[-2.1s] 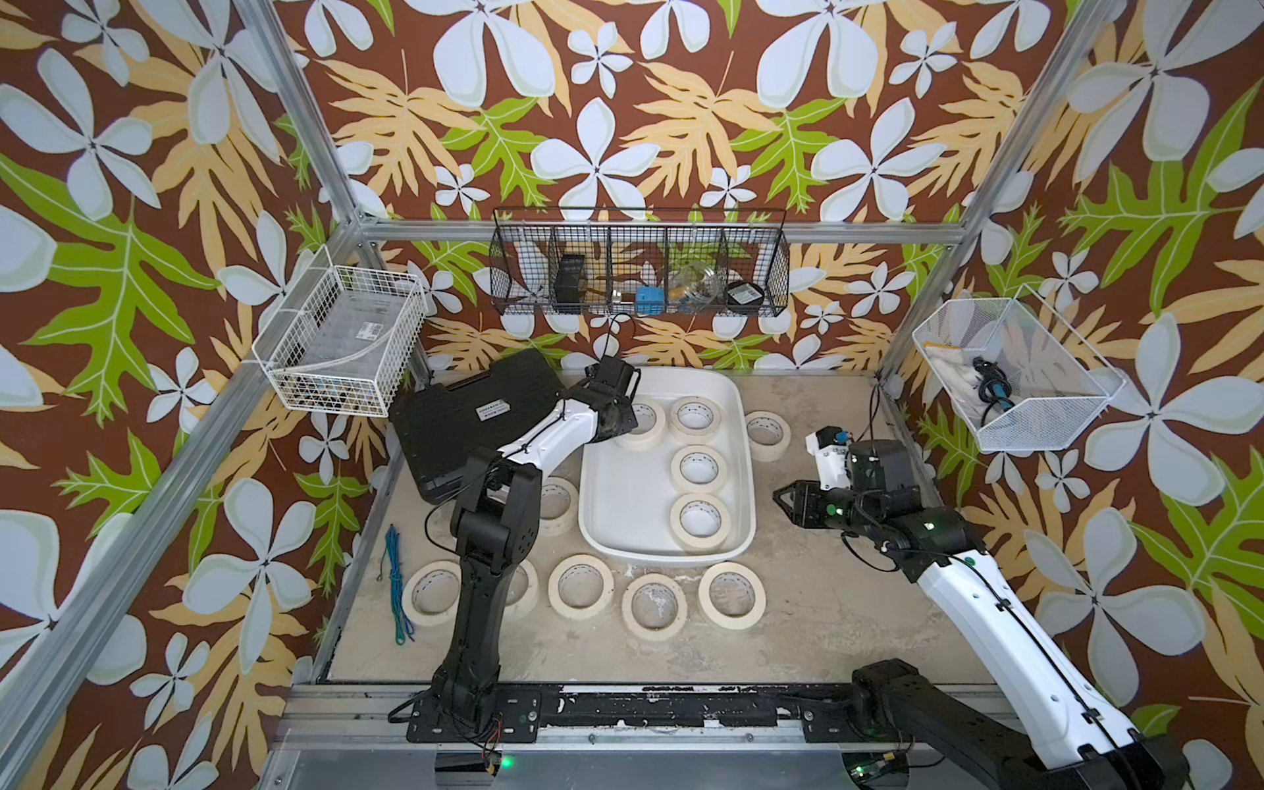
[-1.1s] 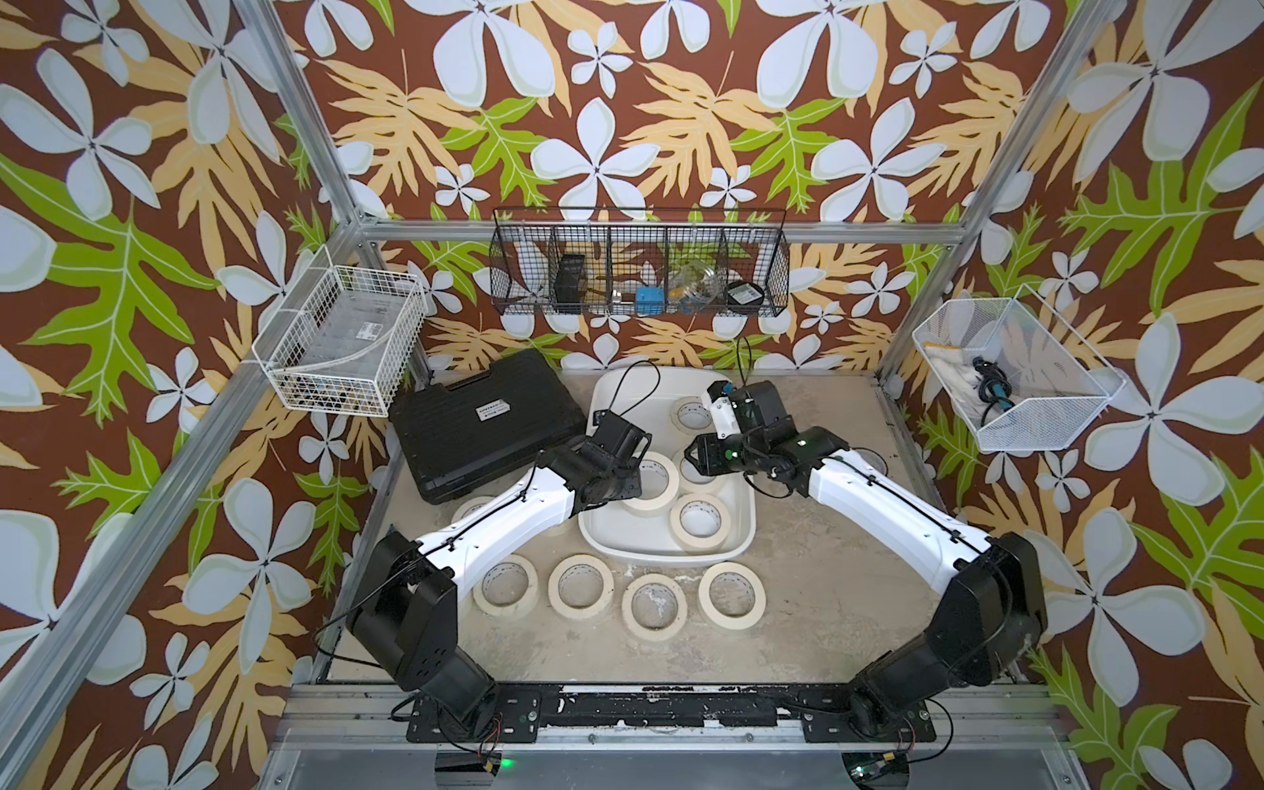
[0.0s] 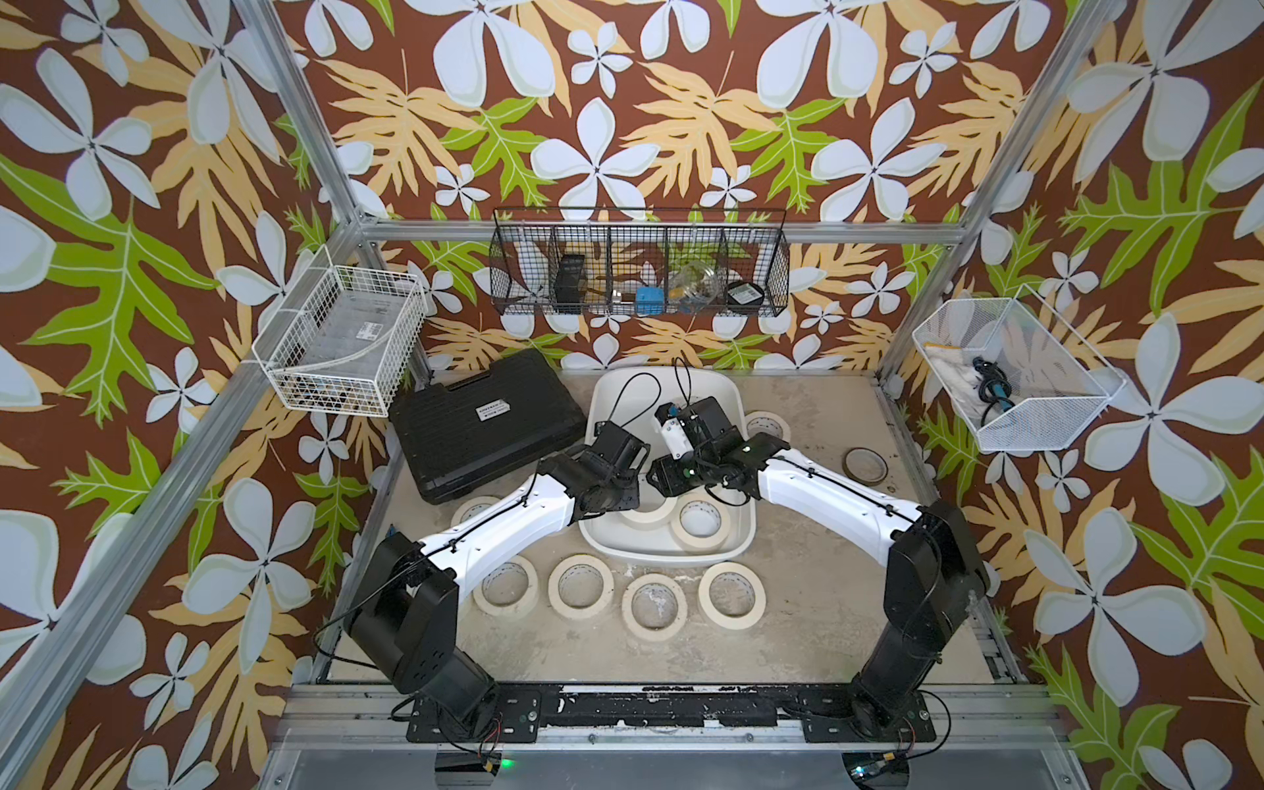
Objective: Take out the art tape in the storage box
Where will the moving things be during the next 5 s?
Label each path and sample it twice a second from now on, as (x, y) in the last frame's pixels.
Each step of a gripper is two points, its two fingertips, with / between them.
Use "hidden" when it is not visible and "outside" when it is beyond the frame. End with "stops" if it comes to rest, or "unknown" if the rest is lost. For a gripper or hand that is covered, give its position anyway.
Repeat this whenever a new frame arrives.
cream masking tape roll: (644, 496) (644, 491) (658, 477) (742, 442) (802, 449) (822, 450) (818, 442) stops
left gripper: (628, 508)/(634, 500) (626, 506)/(639, 493) (620, 495)/(632, 478) (610, 497)/(622, 479) (607, 506)/(619, 488) (606, 510)/(618, 492) (606, 511)/(618, 493) (605, 513)/(617, 495) (610, 506)/(622, 488) (617, 496)/(629, 478) (645, 475)/(655, 457)
right gripper: (660, 490)/(652, 478) (660, 483)/(662, 473) (674, 471)/(679, 463) (758, 443)/(764, 433) (811, 452)/(820, 453) (824, 450)/(835, 456) (817, 442)/(829, 448) (811, 436)/(828, 443) (813, 438)/(827, 434) (817, 443)/(826, 425) (785, 485)/(778, 464)

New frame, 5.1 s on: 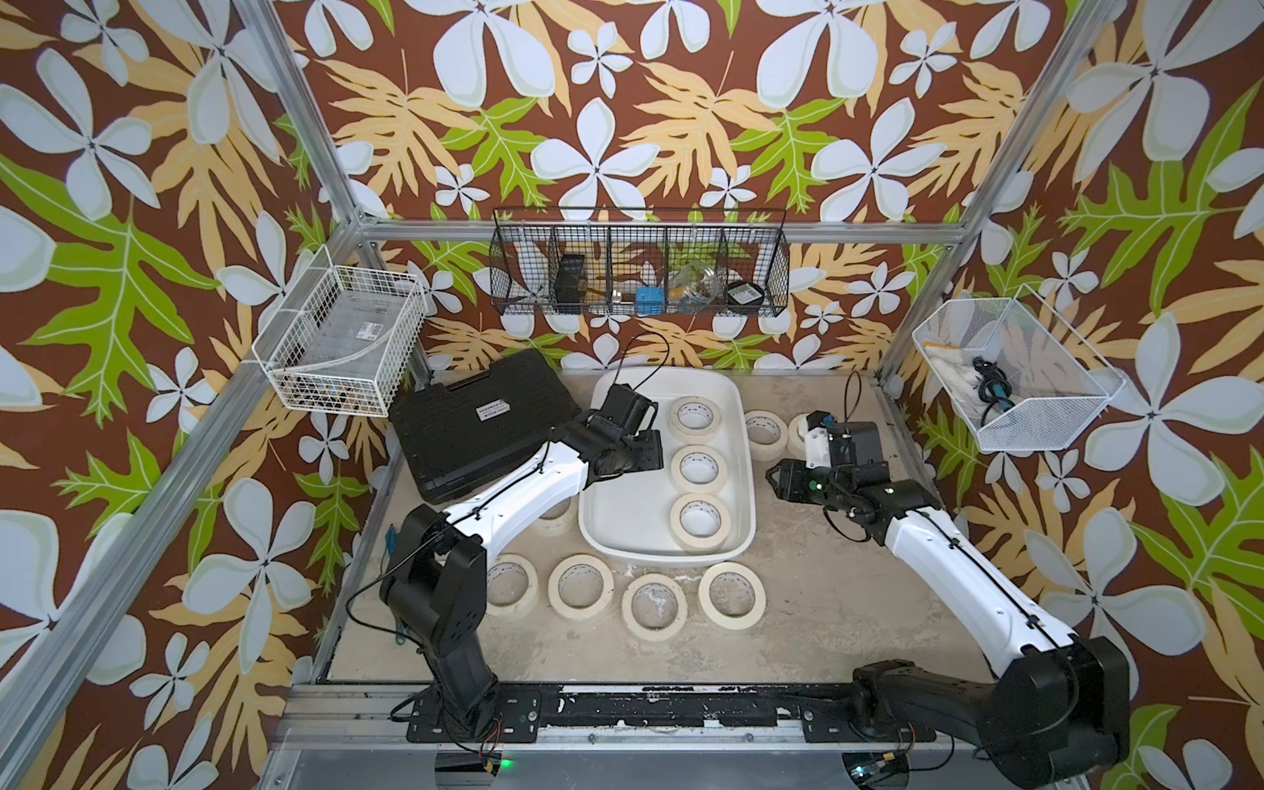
cream masking tape roll: (699, 470) (699, 470) (699, 470) (698, 472) (691, 468) (681, 469) (675, 490) (671, 494) (670, 495) (674, 490) (712, 474)
left gripper: (652, 470)/(662, 452) (671, 478)/(687, 464) (676, 484)/(693, 474) (681, 482)/(690, 476) (673, 476)/(681, 470) (663, 481)/(671, 473) (656, 502)/(664, 494) (651, 508)/(659, 500) (650, 510)/(659, 500) (648, 510)/(662, 493) (641, 501)/(655, 482)
right gripper: (776, 496)/(766, 474) (774, 508)/(764, 484) (774, 512)/(764, 488) (774, 512)/(764, 488) (774, 508)/(762, 484) (758, 486)/(745, 464) (699, 484)/(687, 462) (685, 491)/(674, 473) (684, 489)/(680, 476) (691, 483)/(695, 473) (731, 470)/(736, 461)

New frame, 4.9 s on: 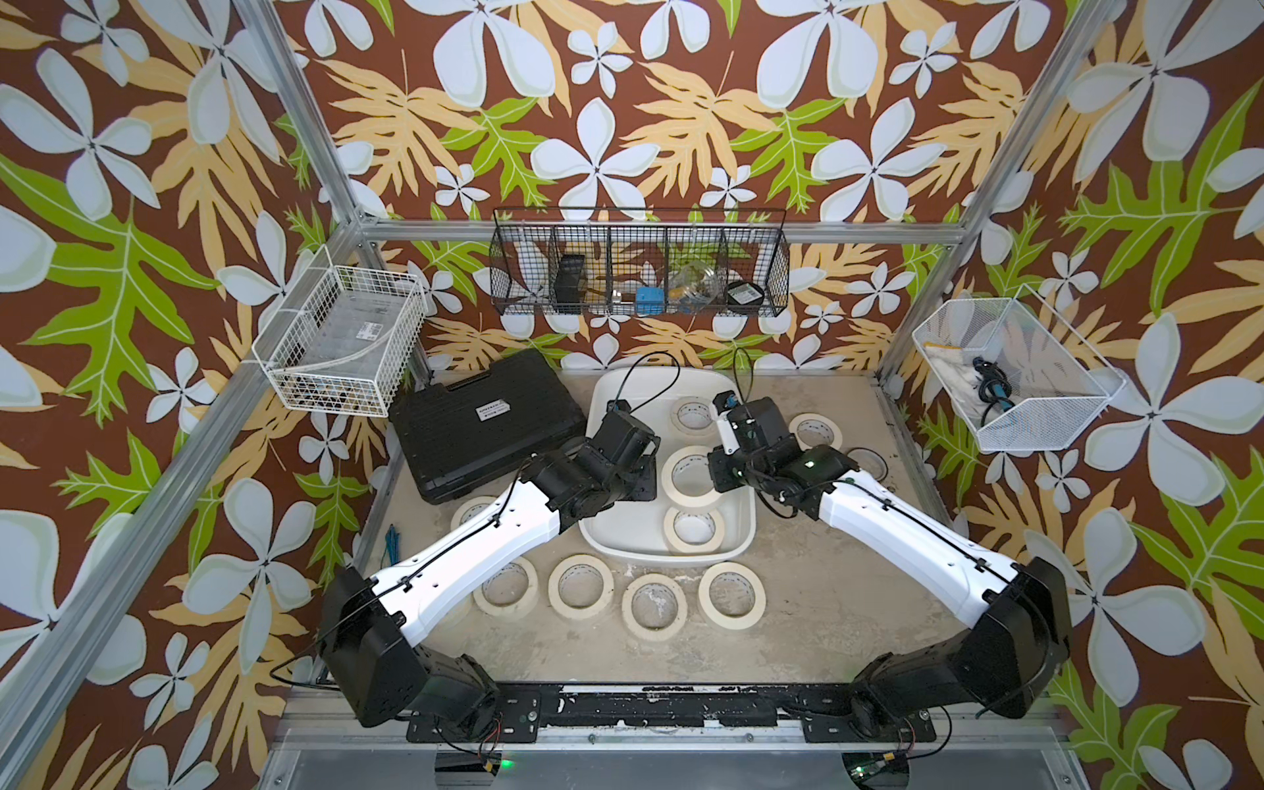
cream masking tape roll: (693, 476) (786, 464) (802, 484) (784, 482) (778, 483) stops
left gripper: (642, 502)/(656, 482) (638, 500)/(652, 480) (638, 502)/(652, 482) (638, 503)/(652, 484) (641, 505)/(654, 485) (644, 506)/(658, 486) (661, 489)/(675, 472) (676, 447)/(693, 434) (677, 434)/(695, 425) (679, 436)/(697, 427) (677, 429)/(685, 423)
right gripper: (711, 472)/(717, 462) (808, 464)/(814, 456) (820, 486)/(828, 482) (802, 484)/(810, 480) (794, 483)/(802, 472) (788, 482)/(796, 462) (802, 479)/(798, 457) (810, 493)/(801, 468) stops

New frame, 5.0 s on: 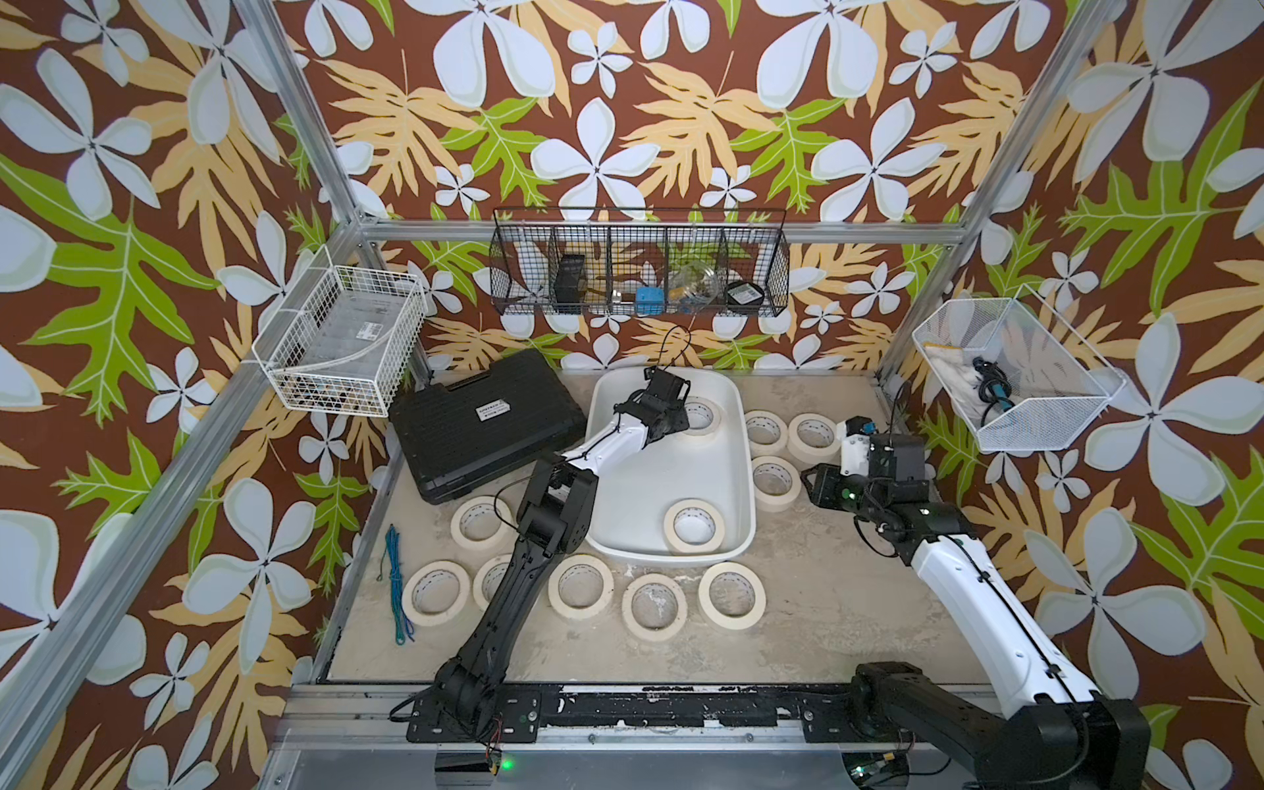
cream masking tape roll: (695, 417) (693, 418) (686, 433) (691, 472) (693, 505) (689, 516) (687, 517) (689, 515) (721, 509) (775, 501) (829, 493)
left gripper: (677, 429)/(685, 423) (677, 430)/(685, 424) (669, 445)/(676, 438) (673, 486)/(681, 478) (673, 521)/(681, 513) (669, 534)/(677, 524) (668, 535)/(675, 525) (669, 531)/(683, 517) stops
right gripper: (812, 498)/(802, 472) (811, 497)/(801, 471) (804, 492)/(793, 467) (774, 486)/(760, 462) (732, 501)/(719, 477) (709, 512)/(697, 490) (705, 512)/(695, 494) (707, 506)/(705, 492) (739, 504)/(742, 495) (792, 505)/(798, 500) (845, 505)/(854, 505)

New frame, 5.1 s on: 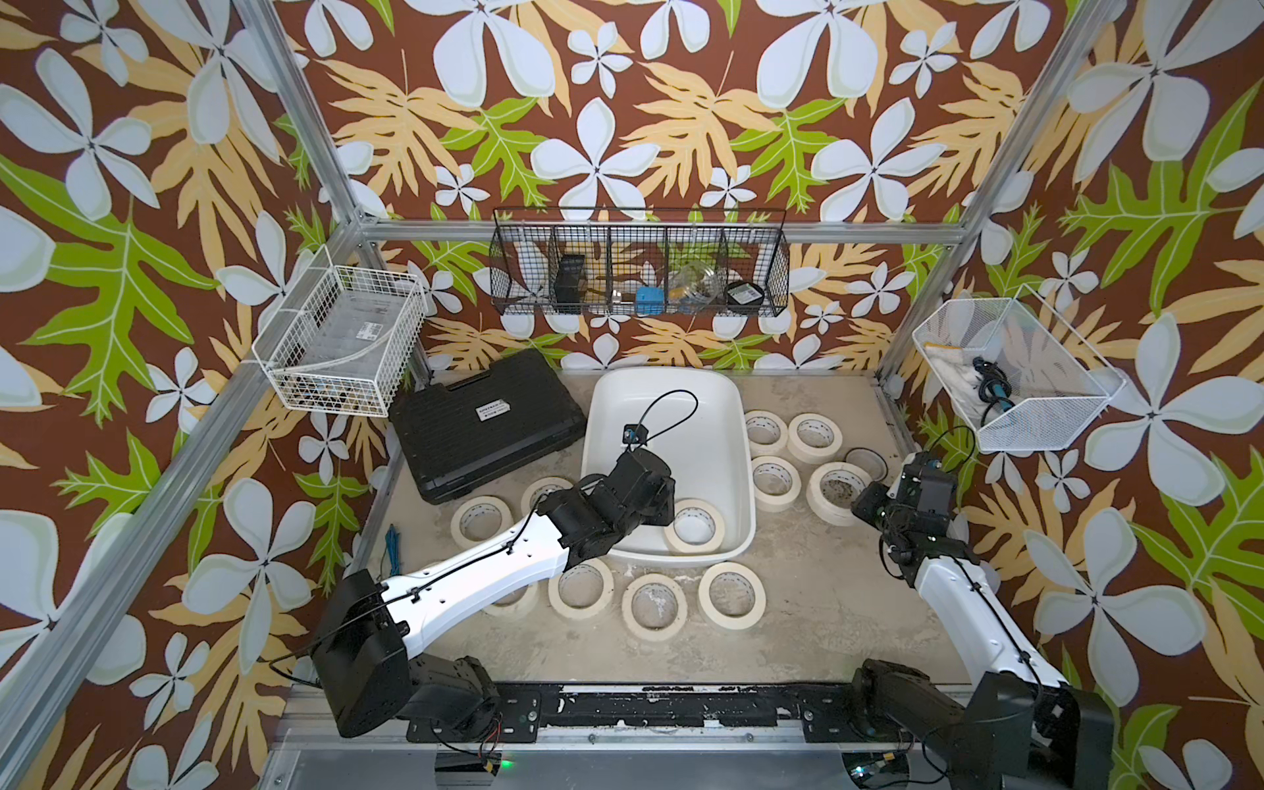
cream masking tape roll: (693, 527) (693, 527) (693, 527) (693, 527) (693, 527) (693, 527) (693, 527) (690, 523) (682, 511) (674, 503) (669, 510)
left gripper: (660, 527)/(675, 512) (654, 529)/(670, 513) (648, 534)/(664, 518) (651, 534)/(667, 518) (661, 534)/(678, 519) (671, 541)/(689, 528) (674, 544)/(689, 533) (672, 537)/(680, 529) (663, 528)/(671, 519) (655, 520)/(663, 511) (651, 525)/(659, 515)
right gripper: (855, 506)/(865, 506) (850, 502)/(860, 503) (843, 497)/(853, 497) (840, 492)/(851, 477) (827, 481)/(828, 457) (799, 487)/(789, 461) (794, 495)/(781, 472) (782, 495)/(770, 471) (748, 499)/(735, 475) (712, 503)/(699, 479) (687, 508)/(674, 488)

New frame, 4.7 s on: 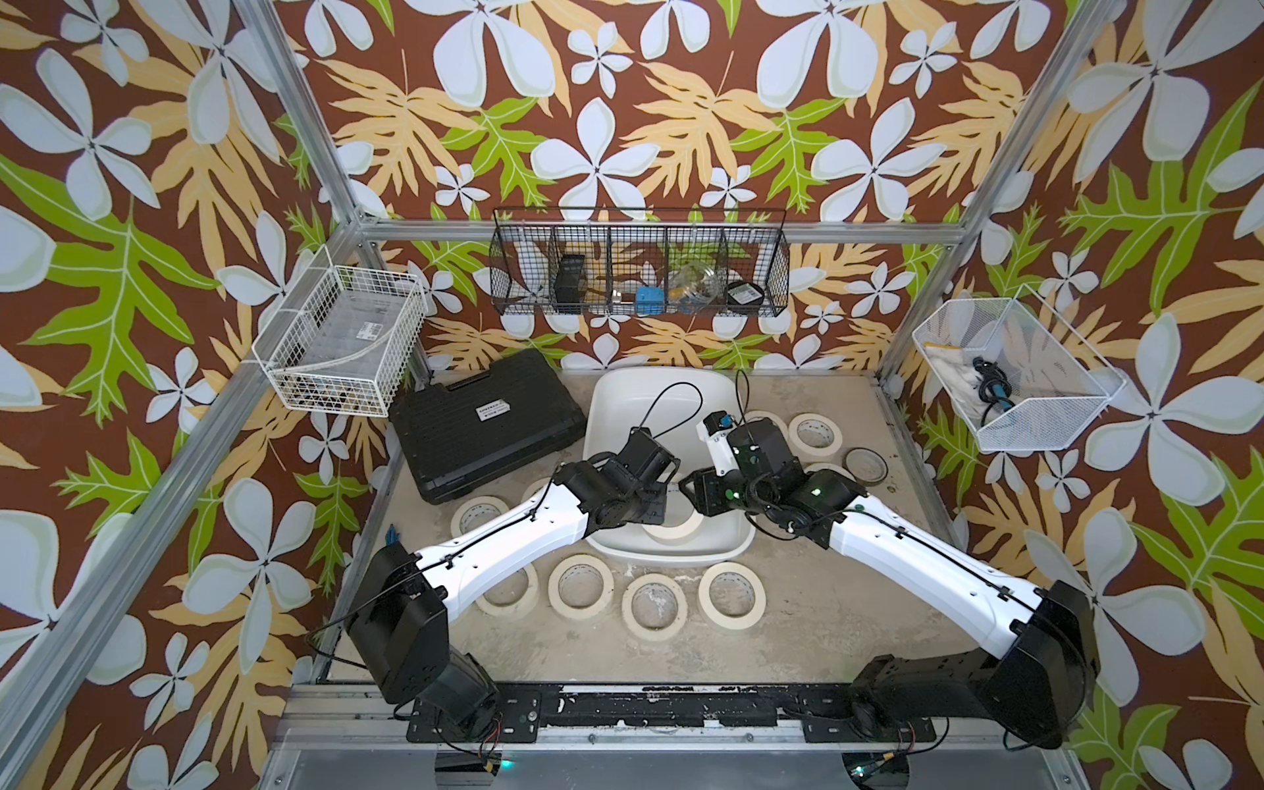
cream masking tape roll: (671, 508) (668, 511) (668, 512) (680, 501) (719, 480) (767, 503) (803, 525) (790, 542) stops
left gripper: (652, 523)/(660, 513) (650, 527)/(658, 517) (650, 527)/(658, 517) (650, 522)/(659, 497) (648, 519)/(660, 484) (650, 522)/(661, 486) (652, 524)/(662, 488) (652, 525)/(662, 490) (652, 525)/(662, 490) (646, 517)/(654, 481) (620, 490)/(616, 450)
right gripper: (691, 506)/(679, 484) (685, 509)/(671, 490) (681, 504)/(679, 492) (694, 493)/(695, 481) (733, 474)/(737, 464) (780, 507)/(787, 505) (815, 536)/(824, 541) (799, 549)/(809, 555) (790, 550)/(801, 549) (793, 542)/(803, 524) (800, 510)/(808, 480)

